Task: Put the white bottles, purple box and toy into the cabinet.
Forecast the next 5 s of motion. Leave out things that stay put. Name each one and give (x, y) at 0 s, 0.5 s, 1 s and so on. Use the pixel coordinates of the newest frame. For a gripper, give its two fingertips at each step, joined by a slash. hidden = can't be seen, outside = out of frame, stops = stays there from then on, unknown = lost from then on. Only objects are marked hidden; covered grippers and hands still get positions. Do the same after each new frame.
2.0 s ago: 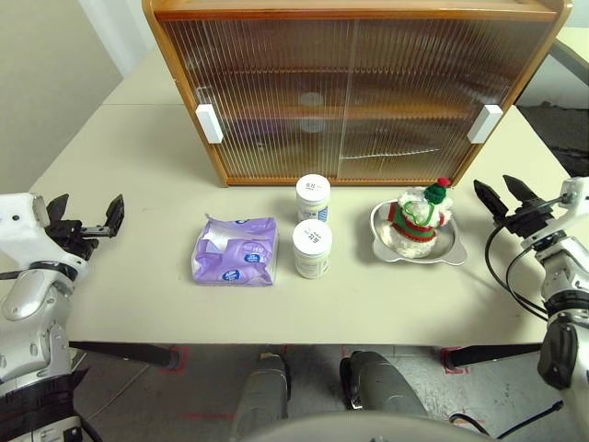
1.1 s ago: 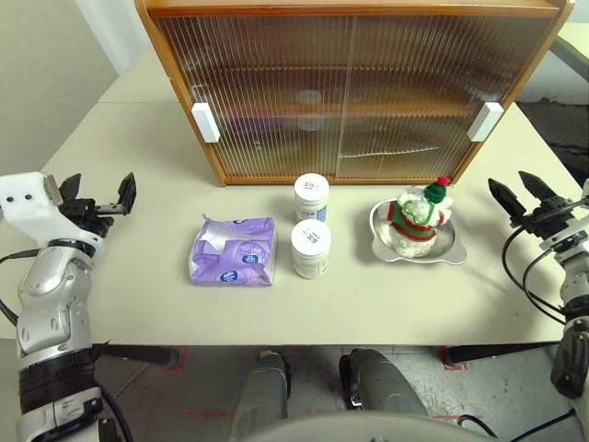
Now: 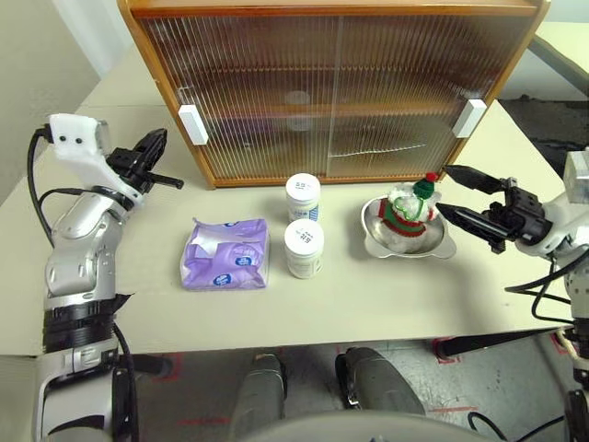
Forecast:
ribbed glass sliding door: (254, 94) (256, 94) (258, 93) (267, 92) (271, 92) (274, 93) (296, 93) (332, 93) (362, 92) (376, 91) (369, 91)
purple tissue pack: (225, 254) (227, 252) (229, 251) (235, 248) (237, 248) (235, 248) (233, 249) (232, 250) (228, 252) (230, 250) (225, 254)
white bottle: (303, 199) (304, 198) (306, 198) (312, 197) (315, 196) (312, 196) (309, 196) (308, 196) (305, 197) (306, 197) (300, 197)
white bottle: (304, 249) (306, 246) (307, 246) (313, 244) (315, 244) (313, 244) (311, 244) (310, 244) (307, 245) stops
left gripper: (163, 129)/(167, 130) (180, 132)/(184, 134) (181, 127)/(185, 130) (191, 123)/(194, 127) (195, 125)/(198, 128) (203, 125)/(206, 128) (231, 123)/(235, 127) (267, 126)/(270, 130) (296, 132)/(298, 134) (308, 130)/(310, 133) (237, 141)/(258, 156)
right gripper: (435, 203)/(443, 167) (421, 200)/(426, 161) (419, 199)/(424, 161) (414, 200)/(418, 162) (409, 203)/(414, 165) (405, 204)/(410, 166) (401, 205)/(406, 166) (399, 196)/(407, 161) (400, 199)/(410, 160) stops

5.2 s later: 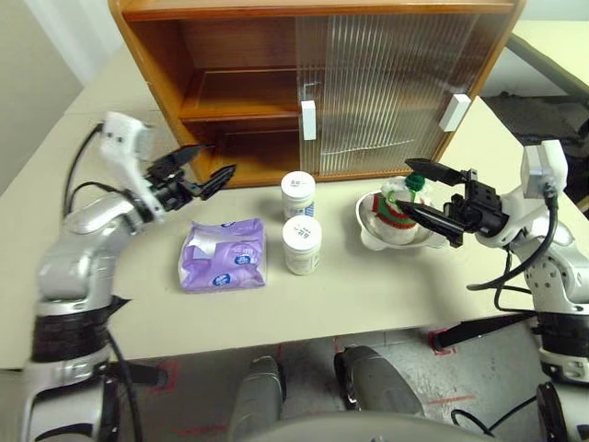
ribbed glass sliding door: (365, 90) (363, 89) (355, 90) (353, 93) (355, 95) (354, 95) (353, 95) (354, 96) (358, 95) stops
purple tissue pack: (223, 255) (221, 256) (221, 246) (225, 205) (232, 146) (227, 100) (230, 73) (247, 79) (251, 78) (253, 75) (246, 72)
left gripper: (208, 146)/(237, 166) (183, 227)/(209, 238) (199, 243)/(213, 247) (200, 207)/(209, 207) (208, 153)/(215, 150) (203, 109)/(210, 106) (206, 75)/(214, 72) (218, 66)/(230, 60) (220, 86)/(239, 79) (241, 102)/(248, 104) (246, 92)/(252, 95)

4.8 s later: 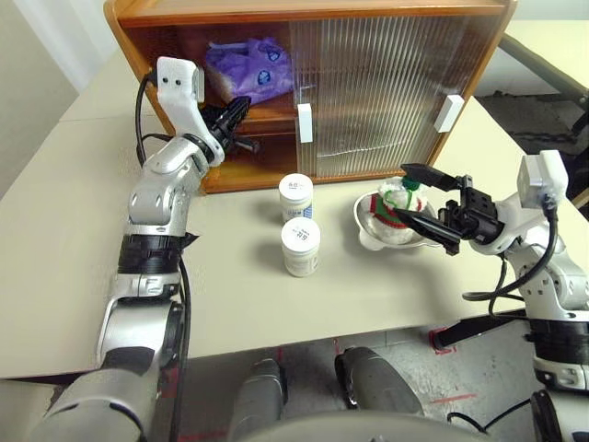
purple tissue pack: (249, 72) (242, 71) (246, 73) (238, 73) (234, 74) stops
white bottle: (296, 199) (297, 198) (301, 197) (295, 199) (293, 199) (293, 199) (294, 198) (268, 182) (254, 164) (251, 154) (250, 146)
left gripper: (245, 97)/(250, 99) (249, 86)/(256, 89) (230, 158)/(255, 175) (248, 200)/(272, 222) (272, 204)/(291, 232) (289, 198)/(304, 226) (289, 201)/(304, 221) (263, 187)/(287, 203) (246, 170)/(274, 182) (241, 160)/(268, 170) (238, 151)/(267, 159)

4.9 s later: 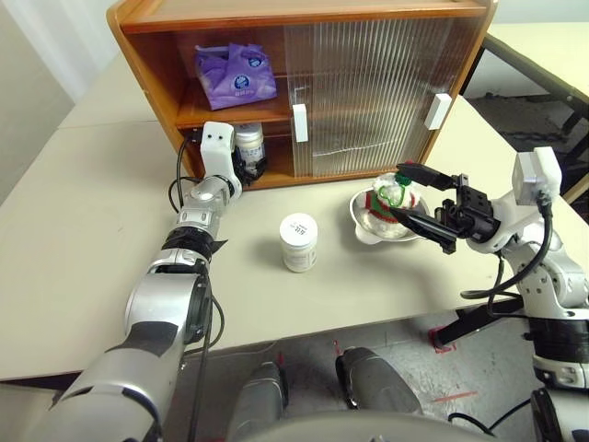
ribbed glass sliding door: (354, 94) (355, 94) (355, 94) (356, 94) (361, 94) (365, 95) (369, 94) (366, 94) (362, 94) (359, 94) (354, 94)
purple tissue pack: (236, 77) (236, 77) (236, 77) (237, 77) (242, 76) (246, 75) (251, 74) (247, 74) (244, 75) (241, 76) (234, 78)
white bottle: (249, 146) (250, 147) (251, 149) (253, 150) (257, 149) (260, 147) (264, 146) (267, 146) (265, 145) (271, 143) (274, 142)
left gripper: (238, 151)/(267, 158) (236, 153)/(268, 162) (234, 156)/(270, 166) (229, 159)/(271, 170) (235, 159)/(256, 164) (238, 159)/(244, 160) (240, 161)/(245, 162) (248, 156)/(253, 159) (248, 153)/(253, 156) (255, 152)/(260, 155) (257, 150)/(263, 153)

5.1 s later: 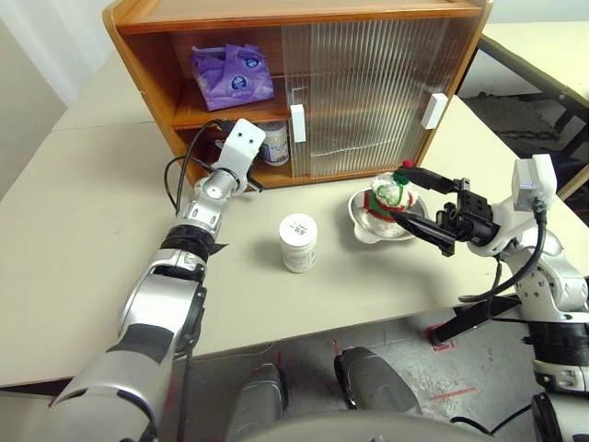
white bottle: (274, 142) (275, 141) (276, 139) (276, 139) (280, 139) (283, 140) (284, 140) (282, 140) (288, 138) stops
white bottle: (298, 243) (297, 243) (294, 244) (293, 245) (295, 244) (296, 246) (295, 240) (277, 212) (241, 167) (248, 155) (253, 149)
left gripper: (258, 150)/(263, 153) (260, 150)/(265, 153) (263, 149)/(269, 152) (260, 159)/(269, 165) (255, 203)/(277, 227) (284, 238)/(297, 272) (291, 237)/(307, 268) (271, 215)/(294, 234) (232, 169)/(260, 180) (237, 160)/(264, 168) (241, 156)/(269, 163)

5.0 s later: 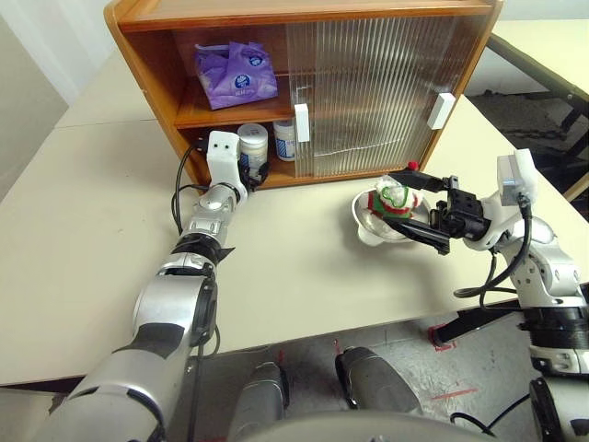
ribbed glass sliding door: (357, 92) (354, 92) (354, 92) (359, 93) (364, 93) (365, 93) (346, 94) (325, 95) (292, 99) (255, 103) (234, 106)
white bottle: (253, 149) (251, 148) (247, 148) (250, 148) (254, 146) (256, 146) (251, 148) (247, 150) (243, 150) stops
left gripper: (241, 156)/(269, 163) (231, 150)/(270, 155) (227, 150)/(268, 157) (236, 171)/(260, 179) (321, 143)/(325, 148) (336, 124)/(340, 129) (313, 123)/(317, 128) (292, 123)/(295, 127) (260, 125)/(264, 128) (224, 126)/(228, 130) (198, 129)/(203, 133)

